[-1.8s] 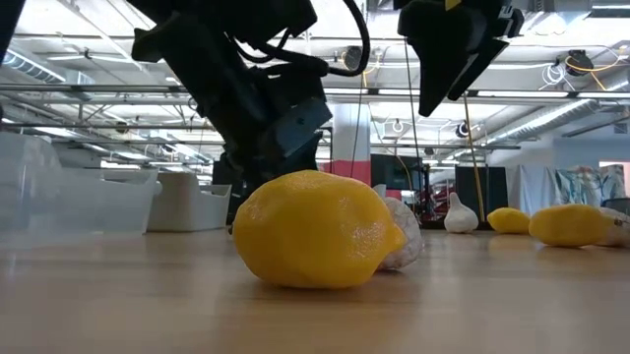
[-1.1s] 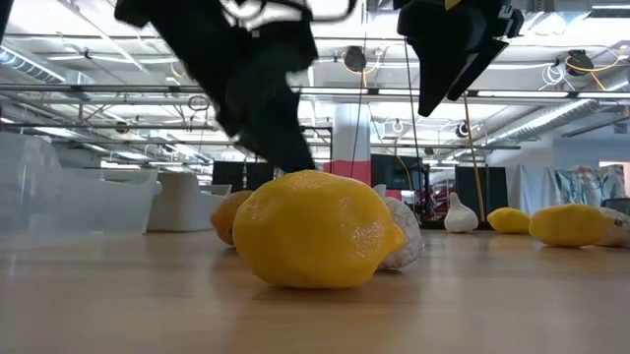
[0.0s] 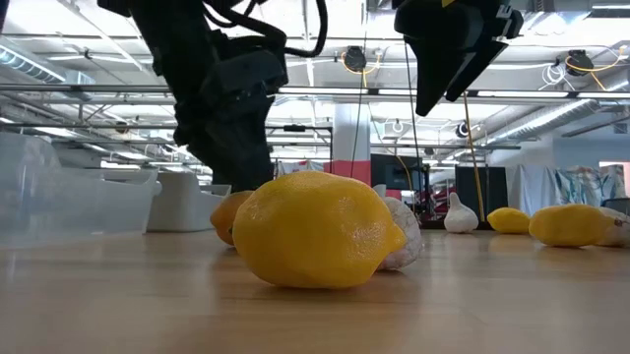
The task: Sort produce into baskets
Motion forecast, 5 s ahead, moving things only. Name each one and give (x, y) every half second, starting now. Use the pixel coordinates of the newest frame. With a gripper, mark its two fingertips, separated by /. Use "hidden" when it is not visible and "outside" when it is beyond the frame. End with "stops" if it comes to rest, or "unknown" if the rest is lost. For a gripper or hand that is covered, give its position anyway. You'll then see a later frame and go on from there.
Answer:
orange-yellow lemon: (250, 218) (210, 218) (178, 218) (178, 218) (178, 218) (178, 218) (178, 218) (177, 218) (175, 218) (182, 204) (185, 135)
robot's left gripper: (254, 193)/(273, 189) (252, 219)/(270, 220) (247, 158)/(242, 152) (189, 143)/(201, 139) (176, 145)/(207, 134) (166, 157)/(200, 149) (171, 179)/(208, 170) (171, 206)/(206, 205) (163, 240)/(194, 245) (177, 240)/(200, 243) (195, 126)/(209, 124)
robot's right gripper: (424, 115)/(449, 101) (423, 115)/(449, 102) (423, 115)/(448, 102) (425, 116)/(445, 101) (427, 120)/(439, 101) (413, 129)/(426, 110) (403, 133)/(416, 115) (400, 133)/(412, 116) (399, 133)/(412, 116) (396, 132)/(409, 116) (394, 132)/(407, 116)

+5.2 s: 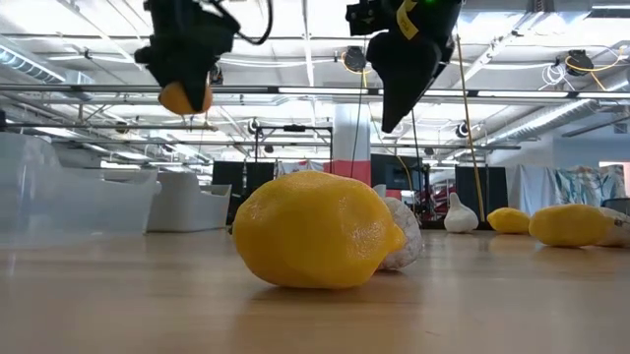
orange-yellow lemon: (185, 95) (184, 135) hidden hidden hidden hidden hidden hidden hidden hidden hidden
yellow lemon: (571, 225) (571, 225) (571, 225) (571, 225) (571, 225) (571, 225) (571, 225) (571, 225) (571, 225) (557, 214) (489, 160)
robot's left gripper: (182, 113)/(196, 112) (179, 149)/(195, 148) (177, 152)/(195, 152) (200, 136)/(214, 126) (218, 3)/outside (263, 146)/(232, 141) (295, 126)/(264, 110) (310, 118)/(289, 96) (320, 114)/(304, 89) (319, 114)/(303, 91) (327, 81)/(309, 51)
robot's right gripper: (387, 131)/(401, 116) (378, 129)/(393, 115) (387, 142)/(401, 126) (388, 142)/(402, 125) (405, 142)/(416, 125) (422, 143)/(434, 126) (523, 167)/(515, 153) (570, 199)/(573, 196) (571, 235)/(575, 232) (569, 234)/(571, 235) (499, 210)/(503, 218)

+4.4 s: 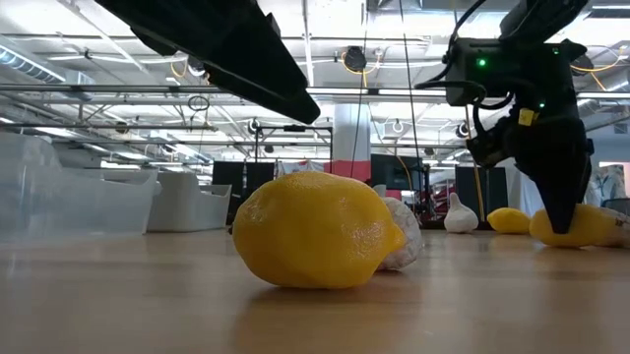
yellow lemon: (571, 225) (502, 171) (434, 117) (408, 89) (409, 79) (411, 69) (379, 77) (337, 90) (246, 86) (175, 139) (161, 160)
robot's left gripper: (319, 114)/(304, 90) (325, 86)/(308, 56) (327, 79)/(308, 52) (377, 13)/(374, 28) (404, 31)/(402, 46) (419, 43)/(417, 60) (417, 51)/(416, 60) (378, 85)/(372, 95) (258, 78)/(252, 86) (183, 132)/(183, 140) (170, 151)/(169, 163)
robot's right gripper: (565, 234)/(569, 235) (532, 224)/(535, 228) (401, 117)/(398, 140) (403, 75)/(393, 105) (412, 61)/(397, 94) (406, 52)/(390, 85) (403, 46)/(385, 78) (390, 51)/(372, 88) (366, 103)/(365, 120) stops

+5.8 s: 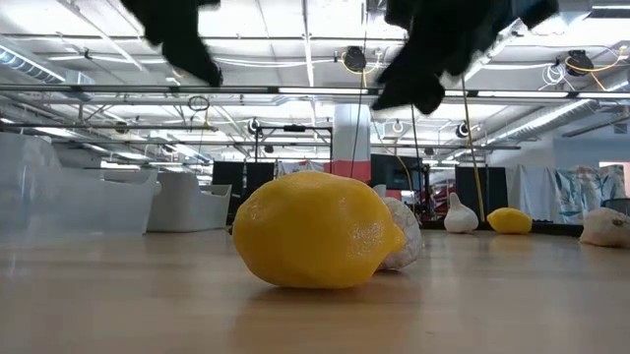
yellow lemon: hidden hidden hidden hidden hidden hidden hidden hidden (560, 151) (298, 111) (218, 126)
robot's left gripper: (220, 87)/(218, 77) (233, 15)/(214, 1) outside outside outside outside outside outside outside (196, 59)/(196, 58) (150, 105)/(160, 107)
robot's right gripper: (373, 82)/(369, 106) outside outside outside outside outside outside outside (544, 139)/(537, 149) (269, 93)/(280, 98) (218, 118)/(229, 128)

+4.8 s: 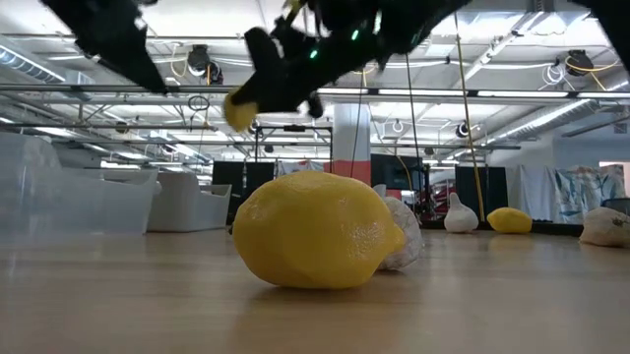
yellow lemon: (241, 109) (191, 145) hidden hidden hidden hidden hidden hidden hidden hidden hidden
yellow lemon: (510, 220) (510, 220) (510, 220) (510, 220) (510, 220) (510, 220) (510, 220) (512, 221) (523, 222) (521, 203) (437, 156)
robot's left gripper: (160, 92)/(168, 93) (145, 113)/(155, 116) (145, 113)/(155, 116) (150, 108)/(156, 115) (158, 98)/(164, 106) (164, 97)/(171, 105) (180, 95)/(189, 102) (196, 89)/(206, 96) (199, 96)/(207, 102) (204, 92)/(212, 97) (204, 92)/(212, 98)
robot's right gripper: (233, 101)/(245, 108) (188, 133)/(199, 144) (166, 124)/(189, 141) (236, 118)/(256, 129) (373, 109)/(385, 101) (468, 167)/(478, 160) (507, 205)/(515, 196) (504, 223)/(508, 214) (511, 225)/(516, 219) (532, 212)/(536, 209) (438, 154)/(446, 153)

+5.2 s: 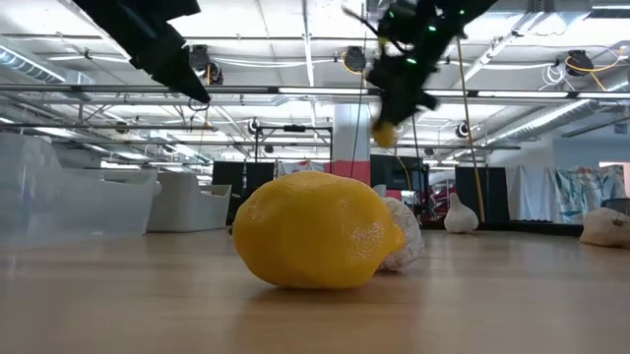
yellow lemon: (385, 133) (307, 145) (229, 158) (182, 165) hidden hidden hidden hidden hidden hidden hidden
yellow lemon: (316, 230) (316, 230) (316, 230) (316, 230) (316, 230) (316, 230) (316, 230) (316, 230) (323, 230) (367, 231) (428, 245)
robot's left gripper: (202, 94)/(209, 100) (169, 82)/(183, 97) (155, 91)/(170, 107) (152, 94)/(167, 110) (152, 97)/(167, 113) (153, 106)/(167, 120) (218, 108)/(213, 106) (203, 35)/(192, 26) stops
robot's right gripper: (373, 132)/(383, 134) (233, 115)/(245, 124) (179, 155)/(194, 162) (169, 156)/(194, 166) (185, 166)/(210, 174) (257, 149)/(276, 159) (383, 71)/(355, 118) (358, 50)/(336, 104) (294, 57)/(295, 112) (255, 157)/(267, 192) (349, 87)/(302, 153)

